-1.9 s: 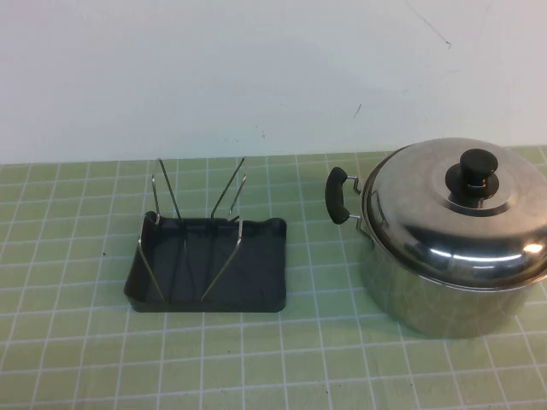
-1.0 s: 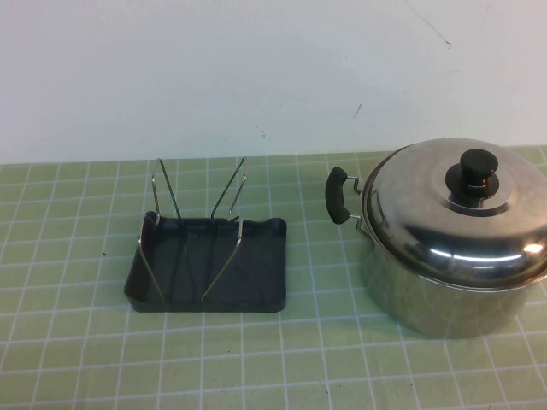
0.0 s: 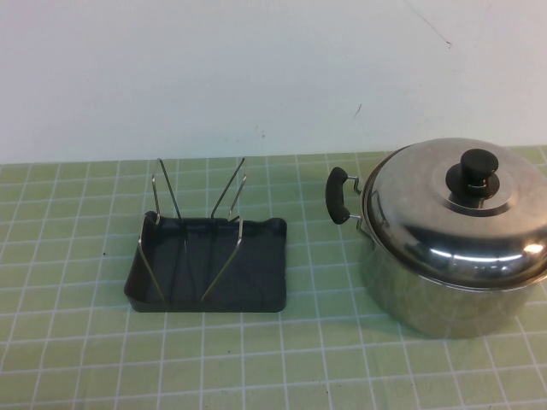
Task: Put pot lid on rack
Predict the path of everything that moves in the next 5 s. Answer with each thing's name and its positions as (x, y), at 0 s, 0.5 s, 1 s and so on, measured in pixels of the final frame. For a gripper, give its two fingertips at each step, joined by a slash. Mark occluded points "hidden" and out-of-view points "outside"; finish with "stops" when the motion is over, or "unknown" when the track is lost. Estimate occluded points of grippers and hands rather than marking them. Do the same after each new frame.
steel pot lid with black knob: (464, 213) (464, 213) (464, 213) (464, 213) (466, 193) (485, 159) (519, 115) (507, 119) (493, 119) (486, 116) (480, 114)
robot's left gripper: outside outside outside outside outside outside outside outside (86, 281)/(92, 277) (233, 164)/(249, 143) (438, 120)/(473, 100)
robot's right gripper: outside outside outside (445, 151)/(491, 137) (448, 155)/(477, 148) (515, 48)/outside outside outside outside outside outside

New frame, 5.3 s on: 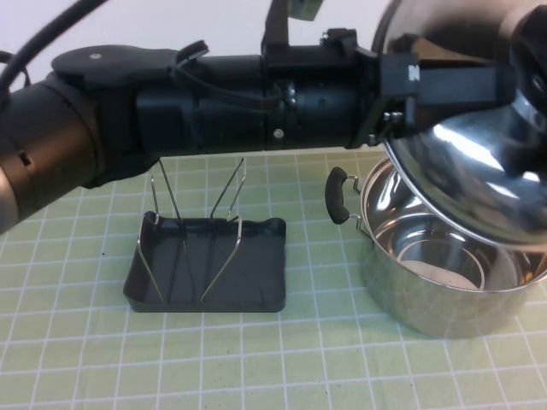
steel pot lid with black knob: (475, 111) (453, 102) (281, 101) (222, 153) (220, 186) (213, 203) stops
black tray rack with wire holders: (206, 253) (206, 253) (206, 253) (213, 252) (220, 253) (225, 255) stops
robot's left gripper: (481, 102)/(512, 87) (473, 96)/(481, 93) (280, 99)/(289, 102) (248, 174)/(256, 177) (233, 199)/(245, 203) (192, 178)/(210, 187) (20, 153)/(21, 153) outside outside stops
robot's right gripper: outside (538, 41)/outside outside outside outside outside outside outside outside outside outside

